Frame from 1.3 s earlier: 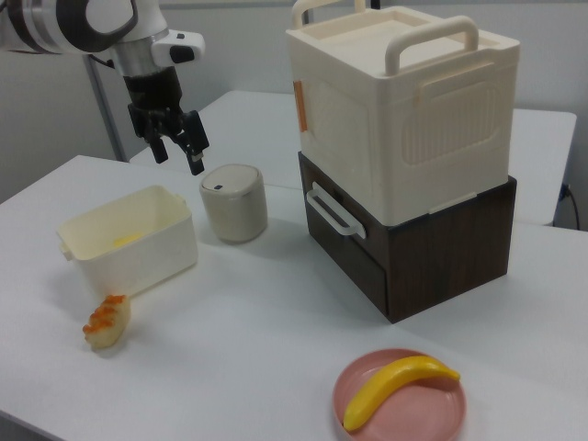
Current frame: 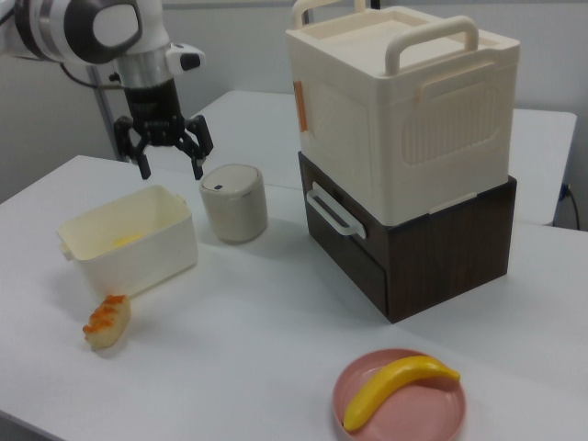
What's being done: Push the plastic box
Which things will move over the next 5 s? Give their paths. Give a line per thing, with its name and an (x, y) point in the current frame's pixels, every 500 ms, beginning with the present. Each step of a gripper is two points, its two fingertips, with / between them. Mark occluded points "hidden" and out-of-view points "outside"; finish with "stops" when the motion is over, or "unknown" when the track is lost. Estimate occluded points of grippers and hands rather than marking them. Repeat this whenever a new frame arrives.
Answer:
cream open plastic box: (130, 241) (130, 241) (130, 241) (130, 241) (130, 241) (129, 241) (128, 240) (124, 234) (120, 228) (117, 223) (117, 220)
black robot gripper: (146, 177)/(198, 178) (144, 217)/(196, 207) (142, 252)/(193, 233) (142, 273)/(190, 251) (140, 277)/(186, 255) (137, 271)/(182, 250) (134, 264)/(178, 244) (132, 255)/(174, 234) (130, 245)/(171, 223) (129, 236)/(168, 213) (129, 225)/(169, 204)

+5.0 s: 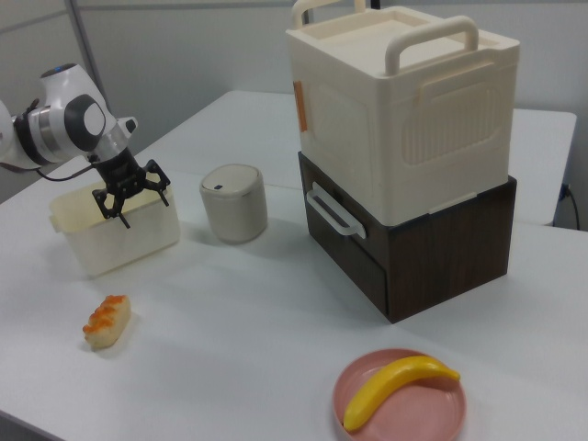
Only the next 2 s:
black robot gripper: (129, 228)/(168, 206) (136, 182)/(180, 174) (144, 156)/(189, 157) (154, 156)/(195, 164) (163, 157)/(200, 170)

